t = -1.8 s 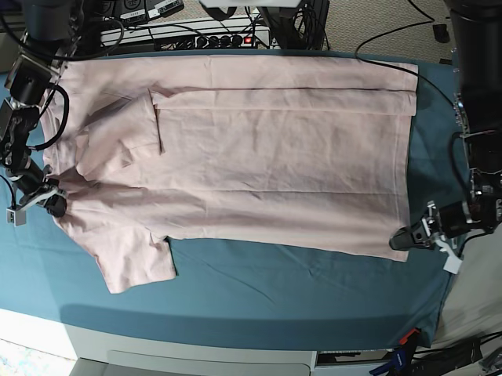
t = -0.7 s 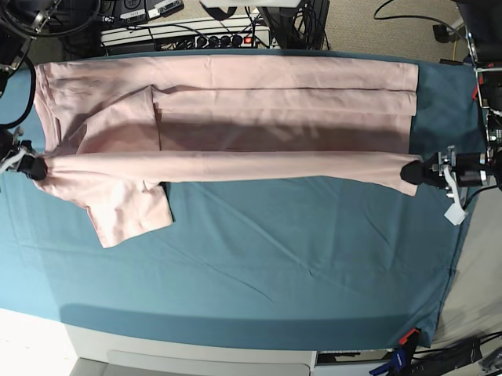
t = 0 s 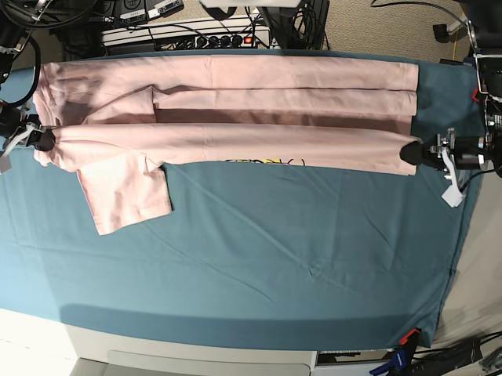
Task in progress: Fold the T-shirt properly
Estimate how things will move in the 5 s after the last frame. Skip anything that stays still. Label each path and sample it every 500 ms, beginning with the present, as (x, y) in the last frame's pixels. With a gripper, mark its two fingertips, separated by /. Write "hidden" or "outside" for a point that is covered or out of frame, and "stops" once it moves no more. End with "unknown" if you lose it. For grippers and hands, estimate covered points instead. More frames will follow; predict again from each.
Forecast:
robot's left gripper: (406, 162)/(405, 162) (413, 167)/(405, 163) (460, 225)/(450, 219) (461, 238)/(451, 232) stops
robot's right gripper: (54, 140)/(54, 140) (61, 138)/(49, 137) (8, 202)/outside (103, 219)/(93, 212) (101, 215)/(88, 209) (110, 206)/(109, 206) (122, 184)/(122, 185) (157, 116)/(156, 116) (168, 107)/(167, 108) (150, 110)/(149, 110) (154, 92)/(153, 93)

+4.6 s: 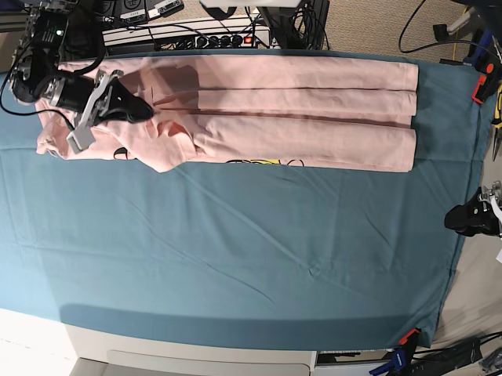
robot's left gripper: (460, 235)/(450, 229) (460, 235)/(450, 229) (460, 236)/(451, 230) (460, 237)/(451, 232) (475, 236)/(464, 231) (470, 143)/(460, 139) (434, 122)/(423, 117) (405, 126)/(396, 122) (384, 131)/(375, 128) (376, 136)/(374, 136) (360, 136)/(359, 135)
robot's right gripper: (150, 106)/(150, 107) (154, 92)/(153, 93) (176, 85)/(176, 86) (197, 73)/(195, 75) (180, 105)/(170, 117) (117, 136)/(100, 140) (108, 142)/(91, 143) (106, 141)/(89, 143) (106, 142)/(89, 143) (101, 141)/(85, 141) (74, 137)/(58, 133)

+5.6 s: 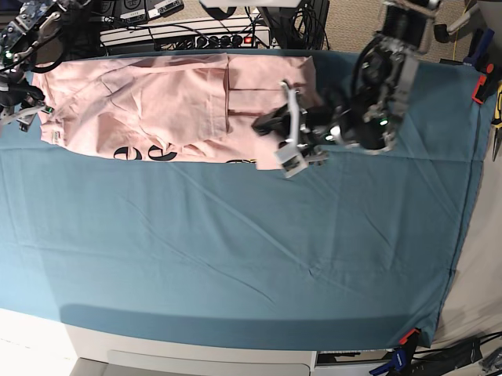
pink T-shirt: (180, 110) (169, 110) (166, 109) stops
robot's left gripper: (258, 131)/(257, 129) (220, 137)/(220, 135) (200, 126)/(198, 122) (176, 136)/(167, 119) (153, 141)/(145, 124) (178, 154)/(178, 153) (231, 153)/(231, 152) (231, 122)/(230, 121) (171, 80)/(170, 79) (170, 90)/(170, 90) (179, 113)/(178, 112)
robot's right gripper: (32, 121)/(17, 114) (35, 112)/(21, 105) (35, 112)/(21, 106) (37, 115)/(24, 108) (38, 118)/(25, 111) (37, 121)/(24, 114) stops

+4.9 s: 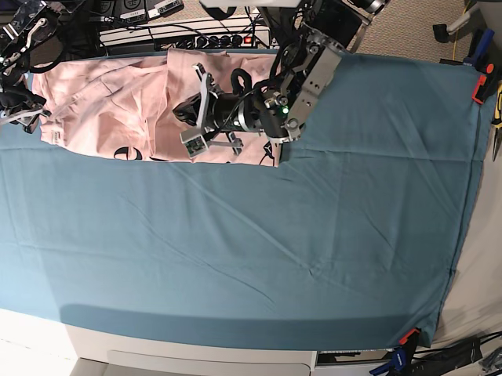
robot's left gripper: (178, 115)/(178, 114) (165, 128)/(165, 127) (169, 160)/(169, 159) (173, 145)/(172, 145) (180, 161)/(179, 160) (220, 211)/(219, 210) (384, 224)/(383, 223) (467, 217)/(456, 211) (459, 193)/(446, 186) (453, 194)/(441, 186) (453, 194)/(441, 186)
robot's right gripper: (38, 123)/(25, 116) (38, 124)/(25, 117) (38, 124)/(25, 117) (38, 124)/(25, 117) (37, 125)/(24, 118) (37, 122)/(23, 116) (21, 128)/(1, 121) (34, 130)/(25, 122) (29, 126)/(25, 116) (57, 117)/(50, 107) (64, 125)/(60, 115)

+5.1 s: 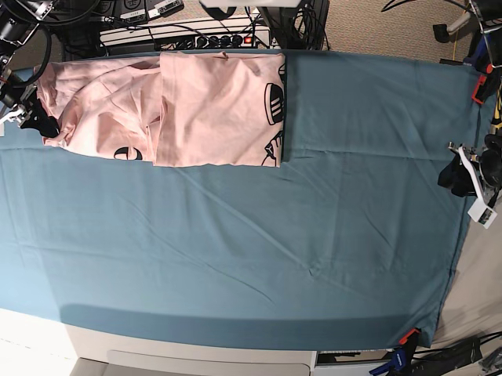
pink T-shirt: (166, 109) (166, 109) (171, 109) (191, 109) (210, 110) stops
robot's left gripper: (453, 194)/(441, 186) (453, 194)/(441, 186) (456, 194)/(444, 186) (482, 205)/(470, 197) outside/(500, 228) outside outside outside outside (498, 192)/(486, 183) (496, 188)/(484, 179)
robot's right gripper: (65, 125)/(61, 115) (67, 121)/(65, 115) (68, 119)/(68, 119) (137, 115)/(136, 116) (210, 107)/(208, 108) (236, 118)/(234, 120) (248, 114)/(238, 120) (279, 99)/(270, 113) (206, 128)/(191, 140) (70, 147)/(46, 147) (95, 159)/(87, 155)

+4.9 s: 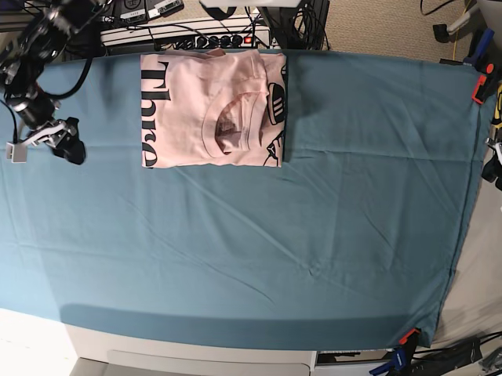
robot's left gripper: (496, 188)/(484, 179) (496, 188)/(484, 180) (497, 188)/(485, 179) (497, 188)/(485, 179) (498, 188)/(486, 179) (498, 188)/(486, 179) outside/(491, 169) (449, 101)/(437, 90) (420, 119)/(407, 108) (349, 103)/(338, 90) (308, 92)/(296, 78)
robot's right gripper: (88, 154)/(75, 150) (136, 173)/(132, 170) (153, 167)/(148, 164) (155, 172)/(148, 172) (171, 169)/(166, 168) (175, 152)/(168, 154) (173, 152)/(171, 153) stops

